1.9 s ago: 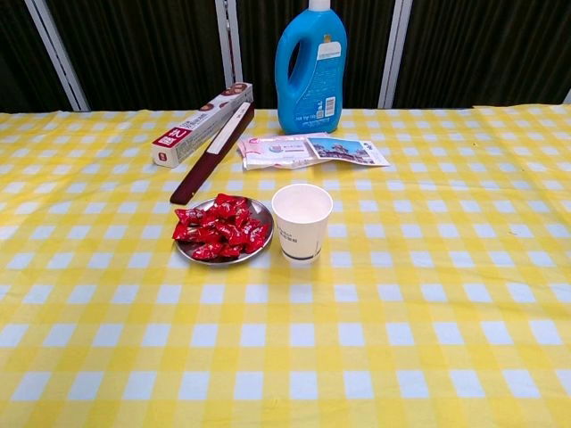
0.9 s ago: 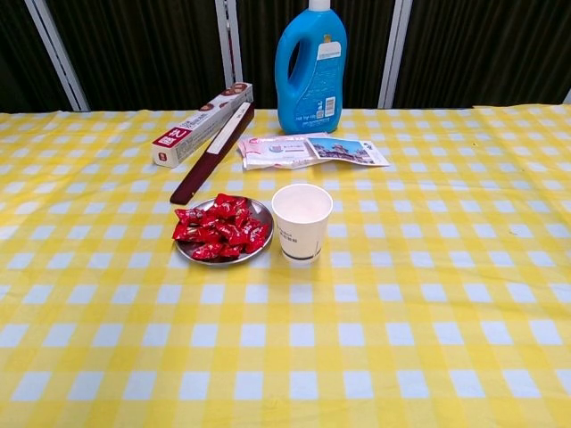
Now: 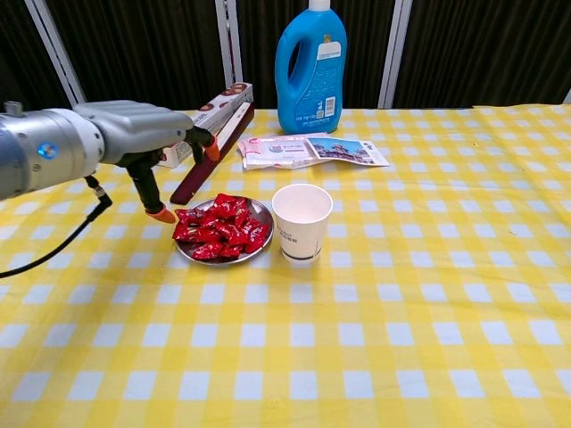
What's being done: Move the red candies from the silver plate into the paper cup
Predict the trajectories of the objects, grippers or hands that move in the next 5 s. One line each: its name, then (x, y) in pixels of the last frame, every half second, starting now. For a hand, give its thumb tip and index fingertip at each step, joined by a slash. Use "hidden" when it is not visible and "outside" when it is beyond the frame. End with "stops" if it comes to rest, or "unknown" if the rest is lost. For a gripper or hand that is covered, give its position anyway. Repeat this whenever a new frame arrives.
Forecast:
red candy: (233, 234) (233, 234) (236, 238) (237, 245) stops
red candy: (240, 217) (240, 217) (240, 219) (236, 221) (235, 223) stops
red candy: (190, 217) (190, 217) (178, 222) (174, 220) stops
red candy: (204, 235) (204, 235) (194, 229) (195, 226) (194, 226) stops
red candy: (230, 202) (230, 202) (232, 205) (236, 208) (236, 208) (236, 208) (236, 208) (236, 208) (236, 208) (236, 209) (231, 217)
red candy: (223, 212) (223, 212) (224, 214) (226, 191) (217, 143) (286, 162) (305, 194) (305, 216) stops
red candy: (207, 251) (207, 251) (215, 241) (227, 210) (222, 161) (290, 183) hidden hidden hidden hidden hidden
five-fingered robot hand: (174, 220)/(216, 160) (201, 244)/(237, 196) (208, 247)/(235, 207) (217, 219)/(237, 190) (208, 174)/(230, 146) (275, 195)/(297, 165) (299, 206)/(315, 179) (297, 200)/(313, 170) (251, 203)/(280, 156) (200, 245)/(238, 190) (214, 257)/(243, 217)

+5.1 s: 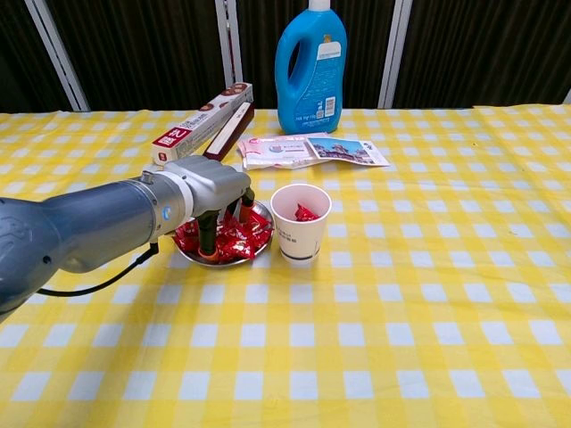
red candy: (227, 251) (233, 278) stops
red candy: (242, 247) (254, 280) (264, 284) stops
red candy: (232, 227) (224, 229) (237, 182) (301, 179) (316, 194) (320, 202) (320, 234) (312, 308) (323, 353) (327, 361) (327, 361)
red candy: (255, 224) (245, 230) stops
red candy: (230, 219) hidden (211, 166) (267, 169) (282, 182) (294, 194) hidden (295, 216) stops
five-fingered robot hand: (217, 259)/(244, 221) (212, 239)/(226, 221) (230, 191)/(241, 177) (293, 189)/(303, 172) (306, 204)/(318, 187) (311, 215)/(323, 193) (308, 215)/(323, 194) (294, 213)/(313, 186) (288, 213)/(312, 177) (207, 247)/(231, 213) (205, 283)/(230, 250)

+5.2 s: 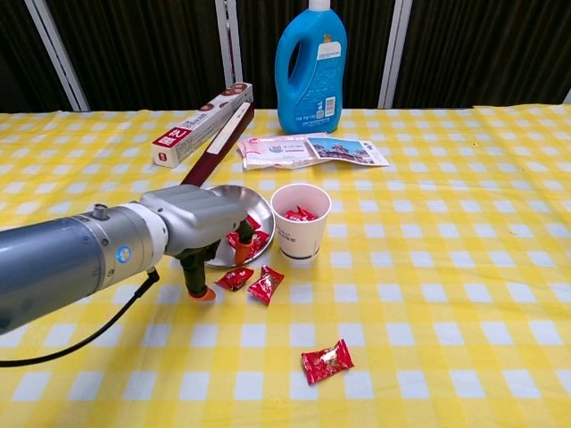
silver plate: (226, 226) (209, 236) stops
red candy: (235, 278) (235, 278) (235, 278) (234, 279) (233, 283) (237, 280) (265, 244) (307, 191) (312, 212) (312, 212) hidden
red candy: (244, 229) (227, 235) hidden hidden hidden hidden hidden (226, 234) (226, 234) (226, 234) hidden
red candy: (254, 243) (242, 243) stops
five-fingered robot hand: (214, 297)/(239, 264) (229, 298)/(254, 264) (236, 301)/(256, 274) (236, 292)/(249, 274) (230, 290)/(241, 274) (234, 291)/(243, 275) (264, 253)/(270, 240) (306, 201)/(310, 186) (300, 222)/(312, 196) (293, 277)/(327, 242) (297, 299)/(333, 270)

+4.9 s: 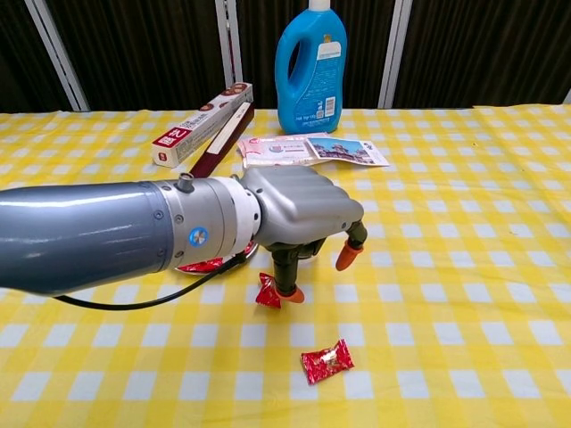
red candy: (269, 291) (269, 291) (271, 291) (272, 289) (288, 262) (302, 197) (298, 203) (300, 204) hidden (300, 204) (300, 204)
five-fingered robot hand: (302, 300)/(339, 269) (277, 299)/(308, 271) (264, 298)/(295, 273) (260, 302)/(286, 279) (279, 275)/(297, 255) (295, 211)/(310, 187) (291, 211)/(310, 181) (293, 239)/(333, 201) (311, 290)/(364, 254) (334, 338)/(392, 310) (330, 361)/(388, 337)

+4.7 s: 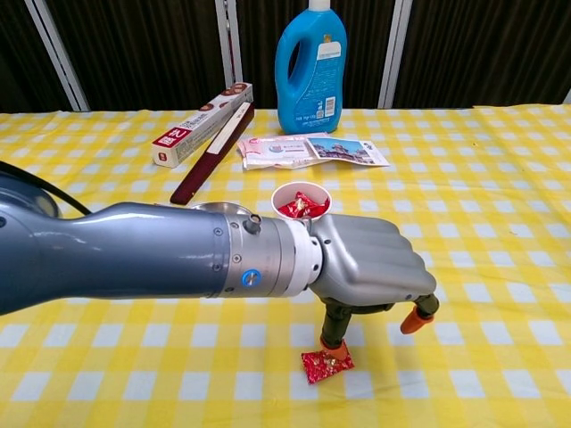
red candy: (327, 361) (325, 363) (324, 364) (325, 356) (335, 280) (312, 209) (301, 202) stops
five-fingered robot hand: (344, 358)/(403, 332) (321, 364)/(377, 341) (307, 373)/(355, 353) (313, 367)/(340, 352) (329, 290)/(343, 275) (307, 220)/(318, 201) (290, 213)/(307, 189) (253, 180)/(283, 142) (162, 195)/(189, 159) (134, 215)/(153, 185) (145, 225)/(160, 201)

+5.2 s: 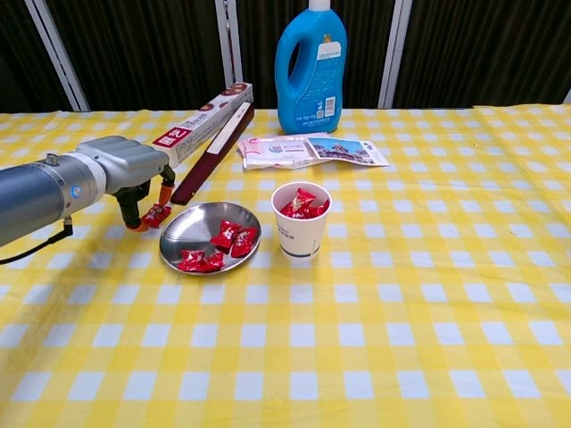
silver plate: (211, 238) (211, 238) (211, 238) (211, 238) (211, 238) (211, 238) (211, 238) (211, 236) (215, 230) (224, 227) (225, 228)
red candy: (156, 215) (151, 212) (191, 164) (259, 178) (289, 192) stops
red candy: (192, 260) (192, 260) (192, 260) (192, 260) (192, 260) (192, 260) (192, 260) (193, 260) (197, 258) (201, 249) (202, 227)
red candy: (211, 262) (211, 262) (211, 262) (211, 262) (211, 262) (211, 262) (211, 262) (213, 261) (218, 258) (225, 254) (224, 252)
five-fingered robot hand: (147, 227)/(161, 206) (148, 221)/(158, 207) (190, 173)/(199, 158) (257, 189)/(267, 172) (288, 205)/(305, 178) (259, 205)/(285, 167) (197, 228)/(222, 194) (176, 264)/(196, 237) (184, 265)/(200, 244) (190, 251)/(199, 243) (190, 230)/(198, 221)

